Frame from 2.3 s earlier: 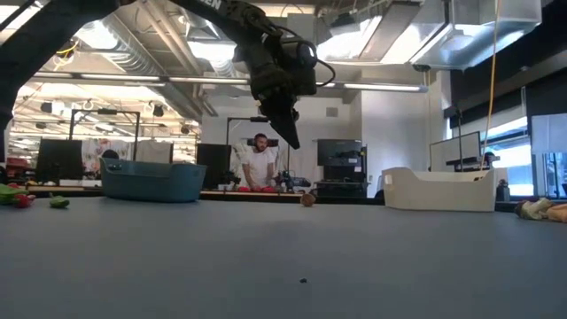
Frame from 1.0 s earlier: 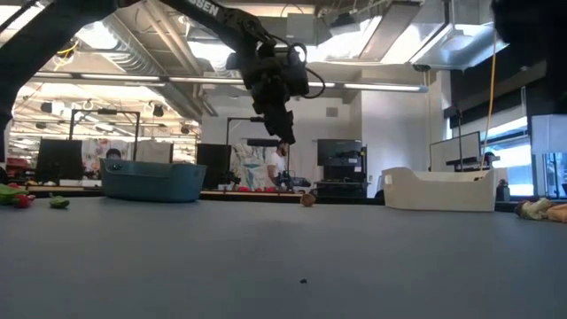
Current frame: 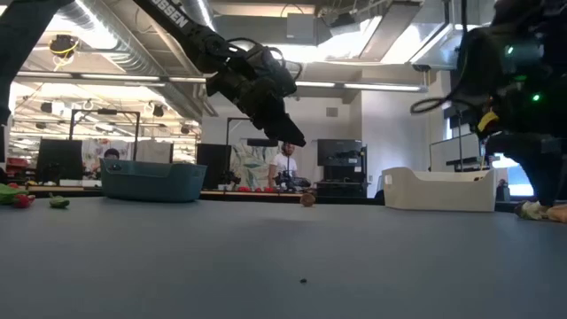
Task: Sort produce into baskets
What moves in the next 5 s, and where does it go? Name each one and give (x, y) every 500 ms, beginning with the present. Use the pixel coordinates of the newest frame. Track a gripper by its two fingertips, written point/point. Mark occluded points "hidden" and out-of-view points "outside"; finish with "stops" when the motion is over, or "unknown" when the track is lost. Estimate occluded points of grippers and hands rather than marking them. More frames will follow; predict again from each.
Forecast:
orange carrot: (558, 214) hidden (562, 192) hidden hidden hidden hidden hidden hidden hidden hidden
pale green cauliflower floret: (534, 210) (535, 209) (535, 209) (535, 209) (534, 209) (534, 209) (534, 209) (534, 209) (534, 209) (532, 209) (520, 199)
robot's right gripper: (550, 204)/(565, 199) outside (552, 198)/(554, 196) outside outside outside (552, 110)/outside (543, 186)/(560, 175) (520, 202)/(535, 194) (526, 216)/(538, 210) (523, 209)/(524, 208)

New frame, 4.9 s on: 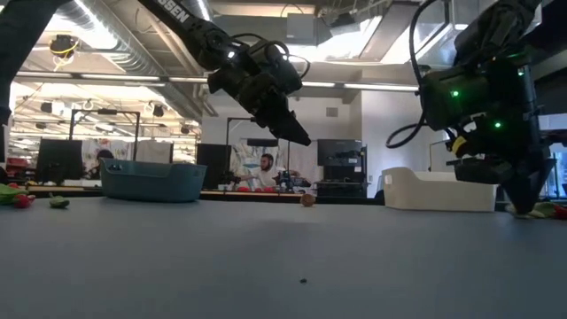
pale green cauliflower floret: (524, 209) (506, 158) hidden hidden hidden hidden hidden hidden hidden hidden hidden
robot's right gripper: (525, 212)/(527, 211) (496, 165)/(497, 165) outside outside outside outside outside (548, 138)/outside (497, 161)/(516, 154) (502, 190)/(522, 183) (511, 209)/(532, 200)

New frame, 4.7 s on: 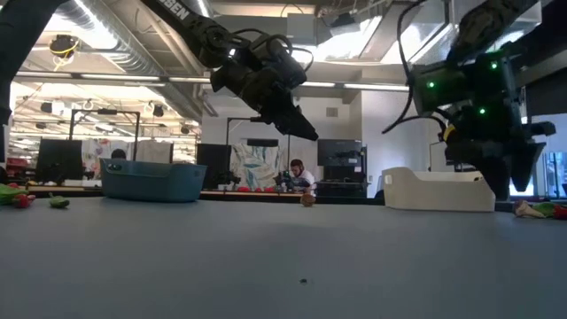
brown-capped mushroom: (526, 209) (523, 210) (522, 210) (504, 180) hidden hidden hidden hidden hidden hidden hidden
brown-capped mushroom: (307, 200) (307, 200) (307, 200) (307, 200) (307, 200) (307, 200) (307, 200) (307, 200) (307, 200) (298, 201) (281, 201)
robot's left gripper: (317, 136)/(313, 131) (317, 136)/(313, 131) (317, 136)/(313, 131) (317, 137)/(313, 131) (317, 137)/(313, 131) (320, 134)/(316, 128) (320, 134)/(316, 128) (318, 140)/(316, 136) (304, 164)/(308, 164) (307, 189)/(312, 189) (302, 205)/(306, 204)
robot's right gripper: (502, 198)/(522, 190) (506, 215)/(525, 208) (512, 215)/(519, 213) (491, 186)/(496, 186) (519, 128)/(522, 131) outside outside outside (459, 75)/(477, 96) (432, 91)/(447, 105) (432, 91)/(447, 105)

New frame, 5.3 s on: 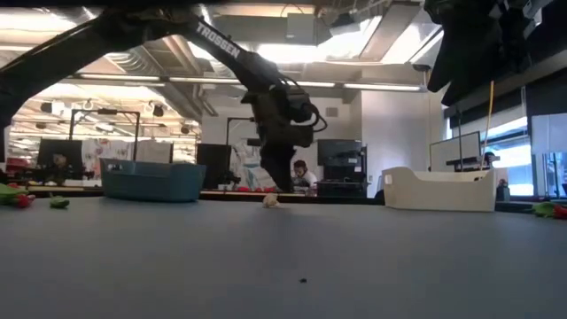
brown-capped mushroom: (271, 201) (261, 201) (251, 201) (245, 201) (244, 201) (244, 201) (271, 150) (301, 80) (327, 19) (334, 14) (335, 15)
robot's left gripper: (286, 193)/(288, 191) (271, 197)/(273, 197) (257, 196)/(258, 196) (249, 188)/(250, 188) (244, 199)/(245, 200) (245, 206)/(246, 206) (255, 185)/(255, 185) (313, 75)/(312, 73) outside outside outside
robot's right gripper: (433, 91)/(447, 105) (433, 91)/(447, 105) (433, 91)/(447, 105) (433, 91)/(447, 105) (437, 92)/(450, 106) (436, 91)/(450, 106) (426, 85)/(438, 100) (381, 48)/(388, 60) (355, 7)/(357, 24) outside/(355, 6) outside/(355, 1)

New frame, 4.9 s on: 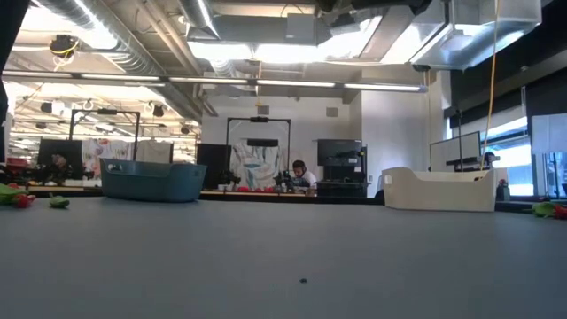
brown-capped mushroom: (335, 15) (336, 15) hidden hidden hidden hidden (530, 226) (520, 227) (539, 227) (557, 227) (557, 218)
robot's left gripper: outside outside (297, 5)/outside (198, 28)/(183, 1) (130, 79)/(116, 62) (108, 112)/(93, 100) (140, 111)/(127, 98) (247, 72)/(239, 56) (249, 74)/(241, 59) (252, 77)/(245, 64) (253, 77)/(245, 65)
robot's right gripper: outside/(355, 3) outside outside outside outside outside outside (538, 90)/(523, 117) (535, 246)/(516, 244) (540, 236)/(536, 236) outside/(562, 204)

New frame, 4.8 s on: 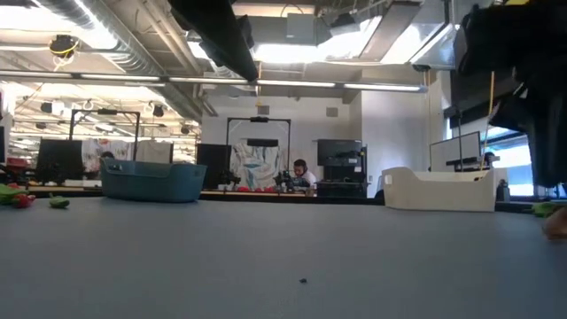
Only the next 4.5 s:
brown-capped mushroom: (557, 225) (556, 204) (554, 182) (553, 171) hidden hidden hidden hidden hidden hidden
robot's left gripper: (252, 77)/(245, 64) (253, 77)/(245, 65) (254, 77)/(246, 65) (253, 78)/(245, 66) (254, 77)/(246, 65) (254, 77)/(247, 65) (250, 95)/(244, 73) (119, 125)/(105, 120) (86, 158)/(62, 161) (75, 185)/(51, 188)
robot's right gripper: outside/(556, 186) outside/(560, 235) outside outside outside outside outside outside outside/(458, 0) (416, 3)/(417, 22)

